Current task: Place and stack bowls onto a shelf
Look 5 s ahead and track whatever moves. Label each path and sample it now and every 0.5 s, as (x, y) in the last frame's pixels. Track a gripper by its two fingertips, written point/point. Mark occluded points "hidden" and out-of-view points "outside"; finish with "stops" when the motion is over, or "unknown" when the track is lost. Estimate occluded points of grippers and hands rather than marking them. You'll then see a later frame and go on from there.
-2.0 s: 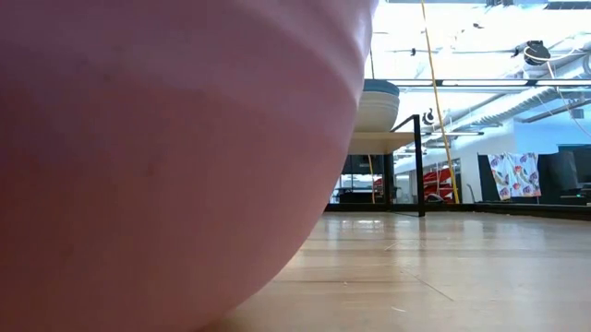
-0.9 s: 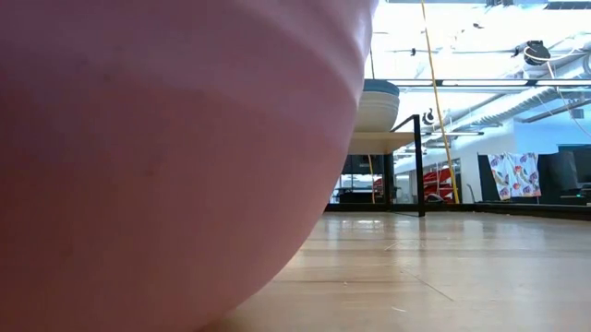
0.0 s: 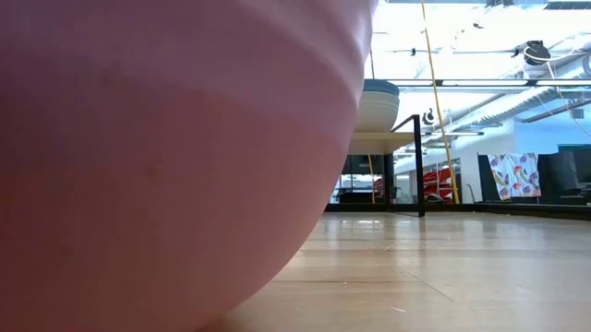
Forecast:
robot's left gripper: outside outside outside outside (204, 18)/(204, 18) (228, 54)/(227, 54) (236, 79)/(236, 79) (235, 82)/(233, 81) (233, 83)/(231, 83) (232, 78)/(229, 78) (234, 72)/(230, 72)

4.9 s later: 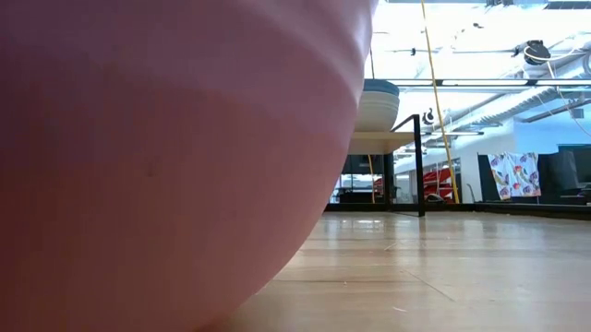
robot's left gripper: (233, 72)/(230, 72) (238, 75)/(235, 75) (235, 80)/(232, 80) (236, 72)/(232, 73) (235, 75)/(232, 75) (236, 74)/(233, 75) (236, 70)/(232, 72) (233, 72)/(229, 73) (234, 72)/(230, 74) (226, 44)/(223, 44) (182, 29)/(180, 24)

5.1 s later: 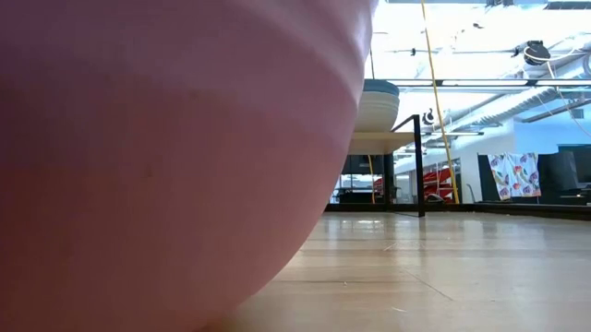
robot's left gripper: (181, 25)/(179, 18) (177, 23)/(184, 17) (173, 6)/outside (102, 29)/(109, 27) (48, 65)/(57, 65) (49, 70)/(55, 69) (50, 72)/(58, 69) (42, 110)/(61, 109) (23, 163)/(41, 163) (46, 114)/(47, 114) outside

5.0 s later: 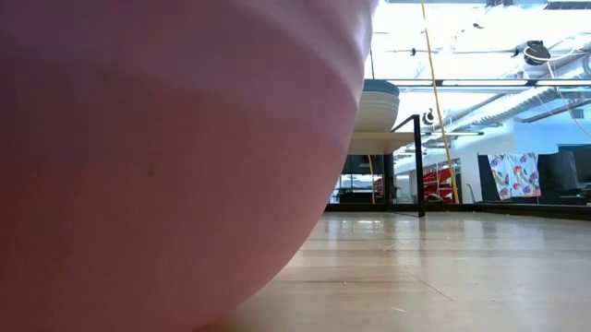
robot's left gripper: outside outside (196, 3)/(195, 2) (221, 58)/(220, 58) (233, 74)/(232, 74) (234, 75)/(232, 74) (237, 74)/(235, 71) (216, 55)/(214, 54) (187, 60)/(196, 61) (166, 74)/(177, 76) (143, 107)/(153, 108)

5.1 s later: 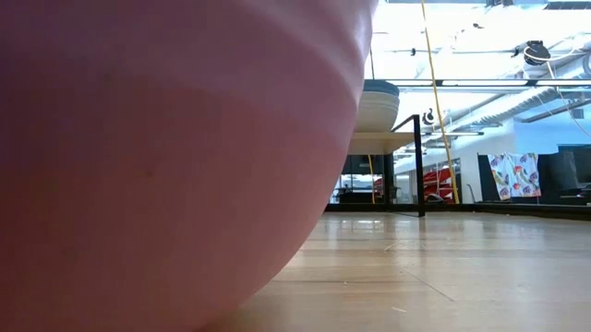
robot's left gripper: (141, 109)/(151, 110) (115, 119)/(130, 124) (113, 130)/(128, 135) (105, 126)/(117, 130) (129, 134)/(136, 136) (119, 140)/(122, 140) (100, 153)/(100, 151) (121, 160)/(119, 159) (119, 163)/(115, 161) (122, 168)/(119, 168) (123, 169)/(122, 169)

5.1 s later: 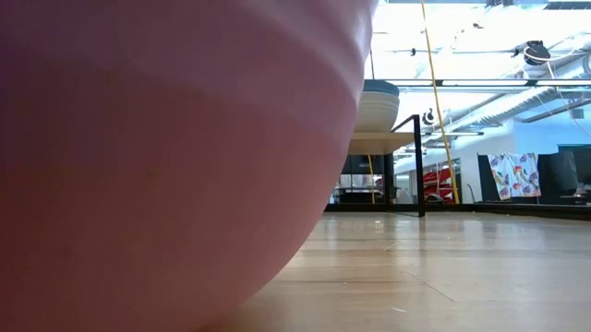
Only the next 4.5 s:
robot's left gripper: (121, 169)/(121, 169) (109, 160)/(108, 159) (117, 116)/(117, 116) (113, 107)/(113, 107) (104, 94)/(104, 94) (119, 92)/(119, 87) (116, 105)/(110, 97) (118, 145)/(110, 142) (119, 150)/(111, 147) (122, 152)/(115, 148)

